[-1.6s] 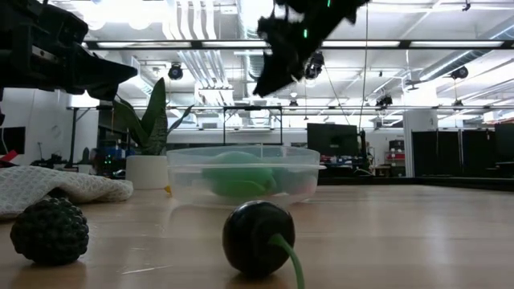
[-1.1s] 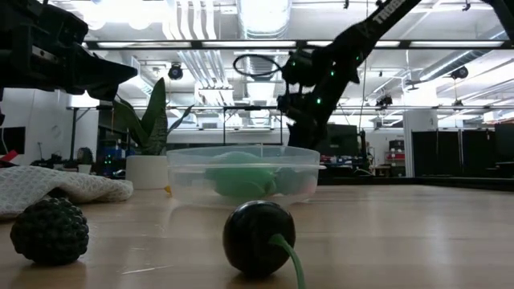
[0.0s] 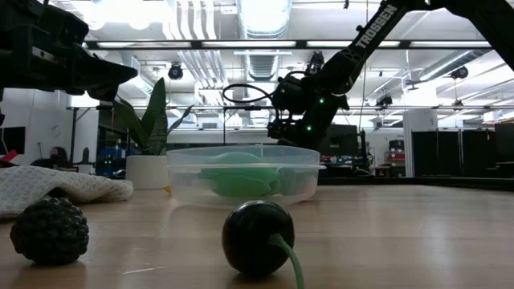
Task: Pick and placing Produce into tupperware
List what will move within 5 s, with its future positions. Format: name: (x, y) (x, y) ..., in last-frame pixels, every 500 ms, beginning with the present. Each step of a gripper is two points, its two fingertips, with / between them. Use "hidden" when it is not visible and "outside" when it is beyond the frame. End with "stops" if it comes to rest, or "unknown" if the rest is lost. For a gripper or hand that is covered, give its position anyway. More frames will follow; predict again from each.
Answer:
small red berry: hidden hidden (285, 116) (283, 108) hidden hidden (305, 185) stops
robot's right gripper: (280, 191)/(285, 190) (284, 191)/(286, 191) (290, 159)/(292, 159) (278, 92)/(278, 94) (287, 157)/(287, 157) (286, 166)/(286, 167) (254, 126)/(253, 130) (243, 126)/(248, 128) (244, 152)/(246, 154) (243, 147)/(244, 149) (245, 169)/(245, 170)

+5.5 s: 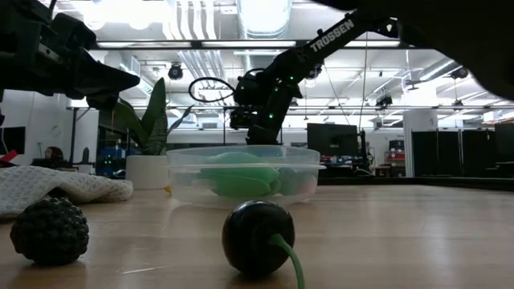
small red berry: (305, 185) (305, 185) (305, 185) (305, 185) (305, 185) (305, 185) (305, 185) (294, 183) (277, 179) stops
yellow lemon: hidden hidden hidden hidden hidden (250, 123) (241, 111) (243, 142) hidden hidden hidden
robot's right gripper: (246, 175)/(247, 175) (245, 178)/(247, 178) (246, 185)/(249, 185) (248, 186)/(250, 185) (258, 182)/(259, 181) (252, 126)/(252, 129) (246, 115)/(243, 121) (253, 157)/(250, 160) (250, 148)/(246, 153) (197, 110)/(196, 118) (194, 91)/(195, 100)

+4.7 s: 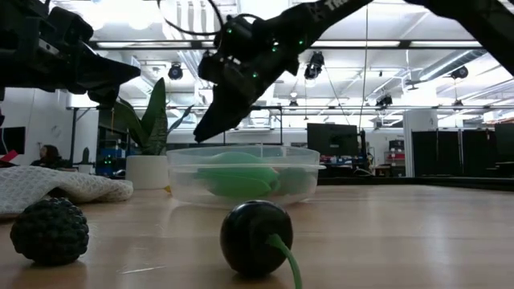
robot's left gripper: (136, 75)/(136, 75) (135, 76)/(135, 76) (136, 64)/(136, 64) (136, 62)/(136, 62) (137, 68)/(137, 68) (160, 72)/(160, 71) (204, 104)/(204, 108) (189, 156)/(186, 162) (180, 186)/(175, 194) (185, 187)/(180, 193) (184, 193)/(182, 194)
robot's right gripper: (196, 132)/(196, 138) (224, 44)/(222, 50) outside outside (391, 38)/(391, 38) (395, 35)/(394, 35) (386, 48)/(381, 52) stops

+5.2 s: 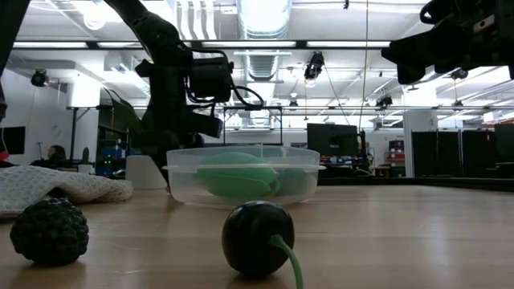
slim yellow-orange vegetable: hidden hidden (228, 120) (242, 149) hidden hidden hidden hidden hidden hidden hidden
robot's left gripper: (184, 194)/(183, 194) (190, 163)/(190, 163) (227, 119)/(227, 119) (237, 151)/(237, 151) (244, 141)/(236, 144) (216, 74)/(196, 67) (183, 60)/(148, 35) (111, 151)/(34, 125) (116, 134)/(39, 91) (94, 203)/(0, 193) (99, 236)/(4, 243)
robot's right gripper: (387, 49)/(381, 54) (387, 52)/(381, 56) (386, 52)/(381, 56) (387, 52)/(381, 56) (387, 53)/(382, 57) (387, 56)/(382, 59) (387, 54)/(381, 58) (386, 51)/(381, 55) (385, 37)/(379, 42) stops

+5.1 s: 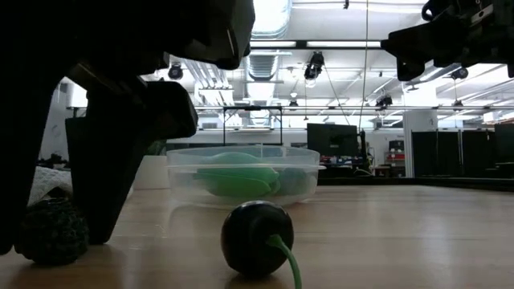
blackberry: (50, 232) (50, 232) (74, 228) (62, 195) (67, 143) (162, 115) (221, 118) hidden hidden hidden hidden
robot's left gripper: (93, 246)/outside (94, 251)/outside outside (67, 275)/(36, 283) (84, 161)/(60, 155) (179, 121)/(171, 118) (227, 129)/(224, 128) (232, 134)/(226, 134) (235, 83)/(218, 76) (247, 81)/(200, 81) (289, 80)/(215, 84)

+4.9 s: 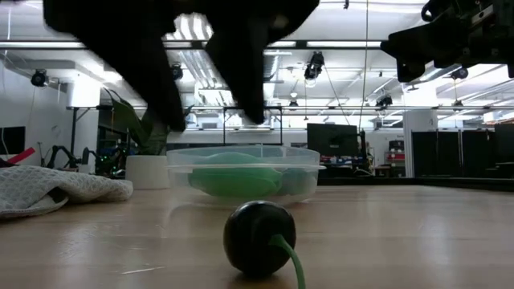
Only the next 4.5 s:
dark cherry with green stem: (259, 239) (259, 239) (256, 239) (250, 240) (253, 202) (263, 139) (272, 76) (230, 152) hidden hidden
robot's left gripper: (263, 102)/(197, 108) (304, 122)/(213, 145) (299, 222)/(178, 270) (301, 225)/(205, 265) (290, 234)/(256, 249) (321, 170)/(294, 181) (283, 80)/(274, 84) (235, 147)/(229, 150) (251, 142)/(236, 149) outside

